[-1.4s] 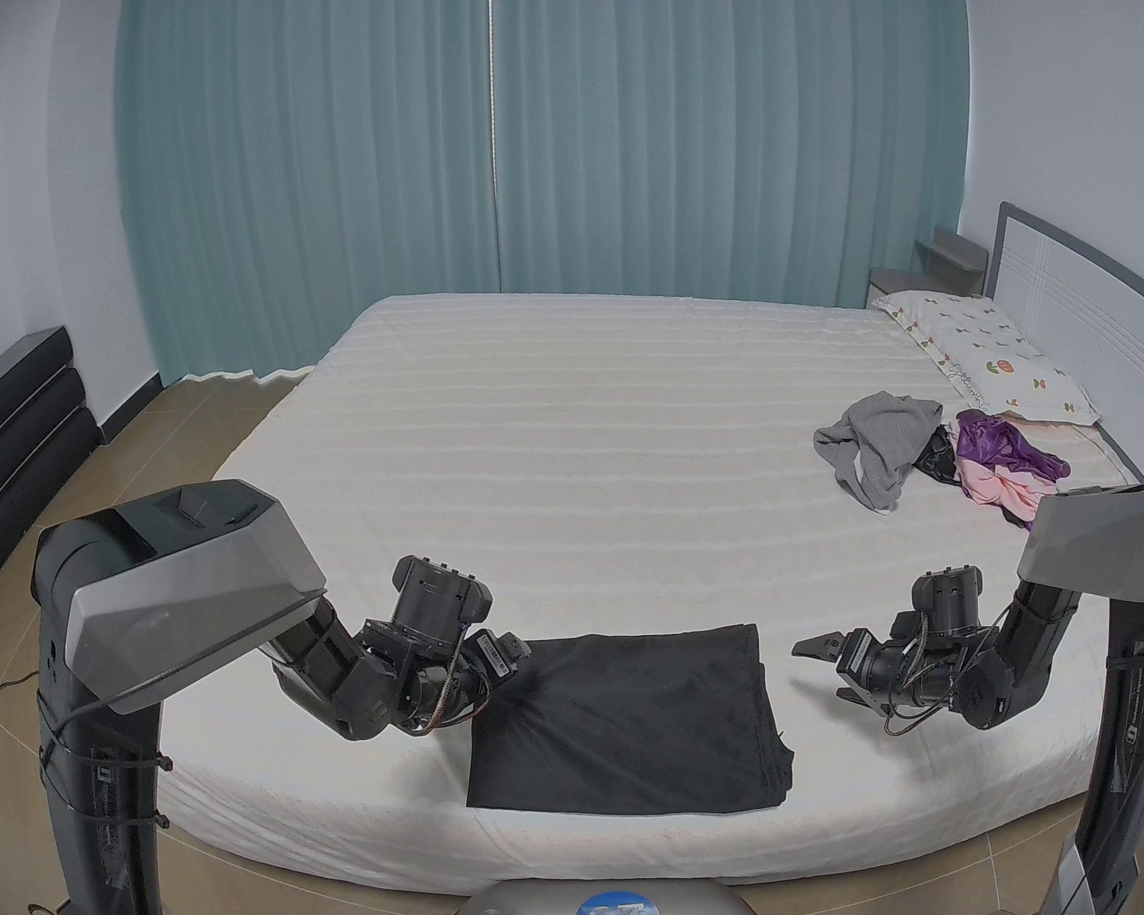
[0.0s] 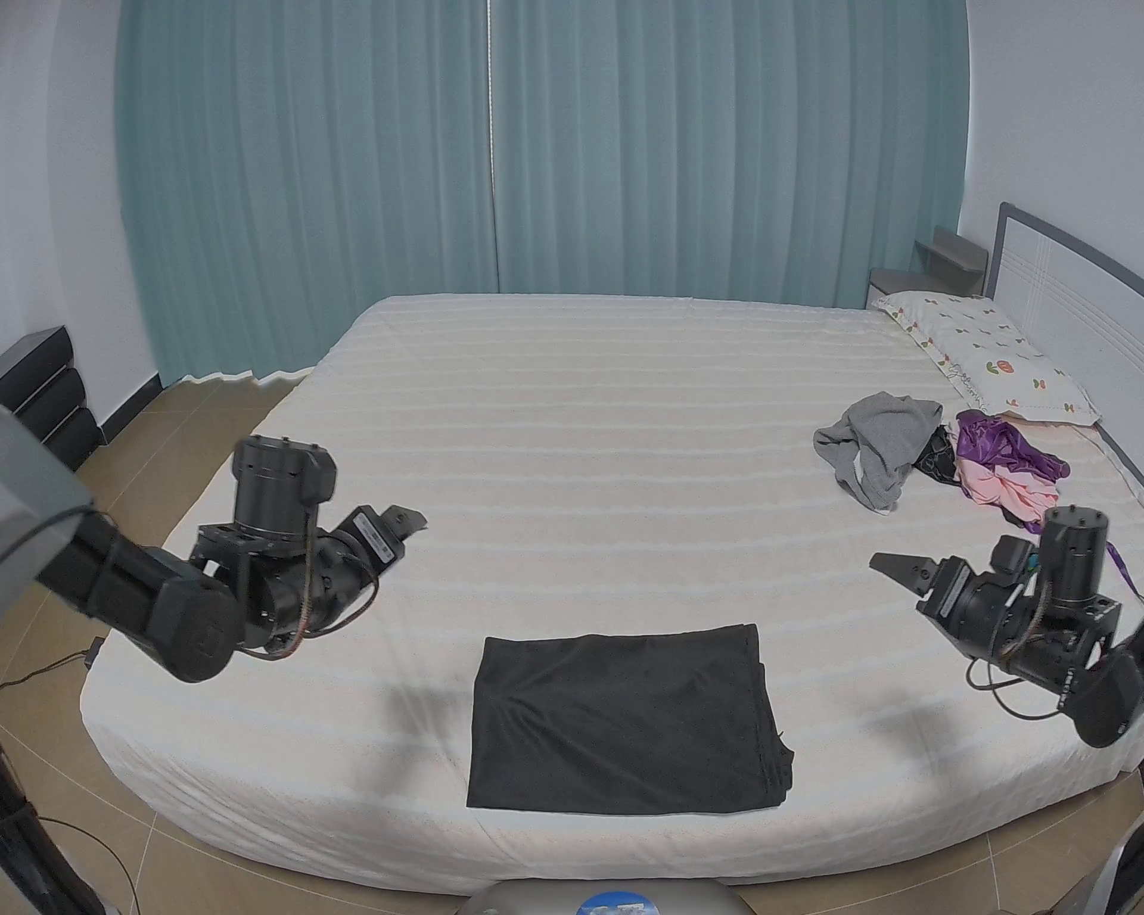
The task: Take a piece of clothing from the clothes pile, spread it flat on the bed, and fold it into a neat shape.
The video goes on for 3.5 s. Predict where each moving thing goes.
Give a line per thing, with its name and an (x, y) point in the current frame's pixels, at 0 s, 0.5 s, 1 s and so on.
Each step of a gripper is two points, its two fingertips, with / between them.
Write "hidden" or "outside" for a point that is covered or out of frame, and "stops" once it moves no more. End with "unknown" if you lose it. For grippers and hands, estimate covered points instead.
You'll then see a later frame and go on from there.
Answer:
robot's left gripper: (353, 587)/(420, 526) (196, 544)/(273, 486) (6, 594)/(63, 554) outside outside outside/(16, 721) (30, 748)/(102, 777) (55, 762)/(133, 804)
robot's right gripper: (874, 563)/(918, 608) (997, 593)/(1039, 608) (1072, 704)/(1116, 665) (1109, 761)/outside (1142, 746)/outside outside (1088, 755)/outside (1070, 774)/(1133, 728)

